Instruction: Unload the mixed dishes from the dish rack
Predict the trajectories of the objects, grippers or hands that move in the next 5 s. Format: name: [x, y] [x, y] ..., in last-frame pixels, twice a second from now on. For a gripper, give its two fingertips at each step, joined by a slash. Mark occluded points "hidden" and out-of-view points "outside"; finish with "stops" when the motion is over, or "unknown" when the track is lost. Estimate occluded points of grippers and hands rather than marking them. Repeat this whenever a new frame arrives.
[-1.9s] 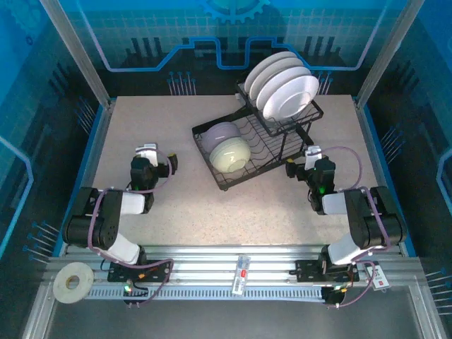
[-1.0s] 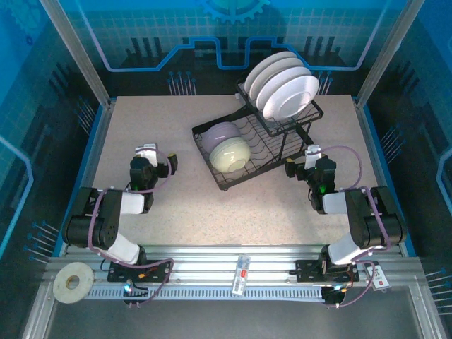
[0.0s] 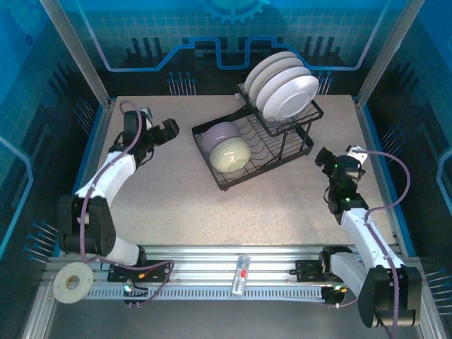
black wire dish rack: [260, 133] [260, 133] [260, 133] [262, 134] [274, 138] [281, 141] [280, 141] [281, 141] [286, 142] stops
plate with orange sunburst: [291, 98] [291, 98] [291, 98] [293, 99] [311, 103] [319, 101] [315, 95] [318, 94] [323, 95] stops
plate with green lettered rim: [284, 90] [284, 90] [284, 90] [286, 90] [302, 95] [308, 95] [303, 90] [305, 89] [310, 91] stops
white plate: [277, 81] [277, 81] [277, 81] [279, 81] [293, 86] [297, 87] [290, 84] [291, 85] [295, 87] stops
white plate: [271, 74] [271, 74] [271, 74] [273, 75] [286, 80] [288, 81] [280, 79] [281, 81] [284, 84] stops
purple bowl: [221, 139] [221, 139] [221, 139] [223, 140] [238, 149] [250, 159] [254, 161] [259, 164] [269, 169] stops
pale green bowl: [230, 155] [230, 155] [230, 155] [231, 156] [250, 165] [266, 171] [272, 171] [280, 173] [291, 176] stops
robot's left gripper: [153, 137]/[173, 127] [183, 125]/[194, 116] [193, 127]/[201, 120] [197, 128]/[204, 122] [209, 140]/[216, 136] [219, 156]/[226, 152] [218, 163]/[225, 159] [223, 169]/[230, 166] [232, 179]/[240, 176] [231, 180]/[243, 176] [221, 162]/[238, 159]
robot's right gripper: [328, 150]/[351, 164] [317, 165]/[340, 178] [310, 171]/[327, 182] [312, 169]/[328, 182] [317, 165]/[333, 179] [321, 164]/[336, 179] [317, 153]/[331, 168] [325, 145]/[341, 163] [339, 148]/[355, 168] [355, 148]/[372, 171] [353, 107]/[375, 126]

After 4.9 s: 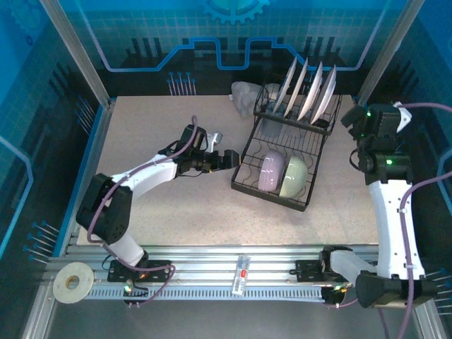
plate with orange sunburst: [324, 95] [324, 95] [324, 95] [324, 95] [324, 94] [323, 92] [323, 90] [326, 83] [331, 77] [340, 69] [350, 64]
robot's left gripper: [222, 166]/[240, 162] [206, 153]/[224, 146] [199, 159]/[216, 152] [201, 160]/[219, 154] [201, 160]/[219, 155] [201, 160]/[219, 155] [203, 158]/[221, 152] [208, 161]/[226, 156] [210, 162]/[229, 158] [213, 158]/[232, 154] [227, 133]/[242, 130]
robot's right gripper: [357, 115]/[379, 137] [337, 86]/[358, 102] [323, 78]/[341, 91] [324, 85]/[337, 93] [323, 87]/[334, 93] [326, 88]/[333, 92] [338, 90]/[340, 91] [342, 89]/[344, 90] [346, 82]/[348, 83] [353, 74]/[355, 75] [363, 72]/[366, 72]

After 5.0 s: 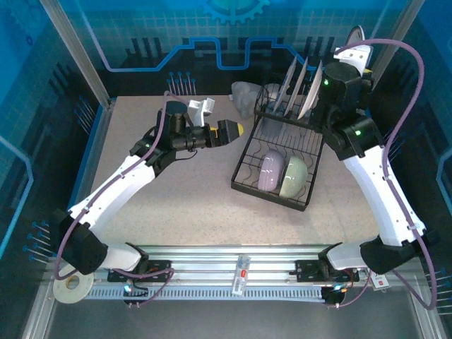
plate with orange sunburst: [350, 64] [347, 66] [314, 84] [287, 97] [278, 99] [275, 98] [273, 98] [268, 96] [228, 77] [194, 92] [186, 104]
robot's left gripper: [227, 133]/[242, 130] [236, 122]/[247, 119] [241, 111]/[253, 108] [245, 102]/[256, 96] [241, 106]/[253, 98] [244, 106]/[250, 101] [245, 103]/[245, 103] [242, 105]/[243, 105] [204, 85]/[205, 84] [172, 102]/[172, 101] [170, 118]/[170, 117]
robot's right gripper: [363, 72]/[365, 72] [365, 74]/[368, 74] [347, 83]/[349, 84] [309, 102]/[310, 103] [304, 104]/[305, 105] [301, 102]/[303, 102] [298, 101]/[300, 102] [289, 83]/[306, 96] [309, 75]/[320, 90] [315, 85]/[326, 99] [313, 94]/[335, 109]

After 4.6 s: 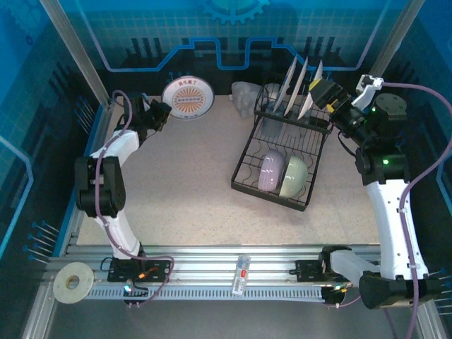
plate with orange sunburst: [188, 97] [185, 106] [182, 114] [180, 117] stops
robot's left gripper: [170, 109]/[171, 108] [168, 116]/[168, 115] [164, 121]/[164, 121] [165, 127]/[165, 126] [163, 130]/[166, 122] [150, 127]/[158, 108] [192, 111]/[205, 96] [227, 129]/[244, 124] [228, 134]/[246, 130] [227, 135]/[245, 132] [226, 137]/[244, 134]
robot's right gripper: [314, 84]/[326, 99] [311, 99]/[333, 115] [308, 106]/[332, 121] [304, 108]/[329, 123] [297, 119]/[323, 128] [307, 110]/[335, 120] [313, 91]/[339, 101] [312, 81]/[334, 89] [312, 84]/[326, 89] [318, 85]/[321, 86] [324, 83]/[327, 83]

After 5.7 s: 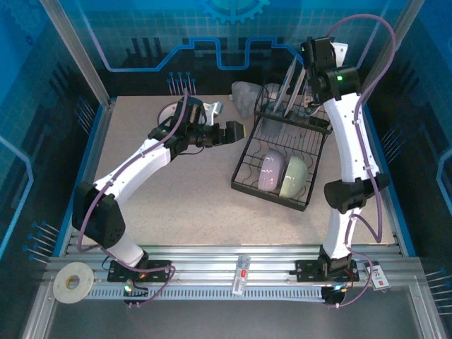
plate with green lettered rim: [318, 79] [329, 82] [340, 85] [334, 84] [319, 81] [303, 77] [296, 73] [292, 69] [272, 61] [216, 51] [188, 78]
robot's left gripper: [227, 138]/[245, 134] [228, 137]/[246, 132] [235, 123]/[252, 117] [254, 106]/[269, 100] [265, 96]/[277, 89] [268, 94]/[275, 88] [271, 85]/[272, 84] [268, 80]/[268, 79] [253, 74]/[253, 73] [192, 65]/[193, 64] [175, 90]/[175, 89]
robot's right gripper: [331, 81]/[333, 81] [341, 82]/[344, 82] [364, 88]/[367, 89] [360, 92]/[362, 93] [339, 85]/[341, 86] [325, 83]/[326, 84] [323, 82]/[324, 83] [319, 77]/[320, 78] [301, 58]/[320, 74] [301, 56]/[320, 70] [306, 62]/[327, 76]

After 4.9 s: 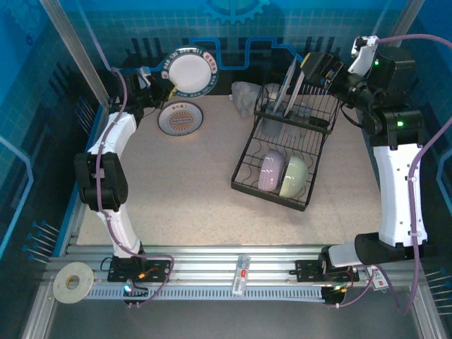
plate with green lettered rim: [190, 72] [182, 102] [178, 108] [179, 113] [180, 113] [181, 114] [179, 115] [180, 117] stops
robot's left gripper: [174, 86]/[175, 85] [168, 113]/[169, 112] [165, 119]/[165, 118] [167, 124]/[167, 123] [167, 124]/[168, 120] [168, 125]/[172, 116] [166, 128]/[173, 117] [164, 128]/[174, 116] [164, 131]/[176, 117] [163, 132]/[178, 117] [166, 132]/[183, 118]
robot's right gripper: [306, 61]/[327, 74] [310, 74]/[331, 88] [297, 87]/[318, 101] [292, 90]/[313, 103] [292, 92]/[313, 106] [294, 95]/[315, 108] [293, 96]/[313, 109] [292, 95]/[312, 108] [290, 96]/[310, 108] stops

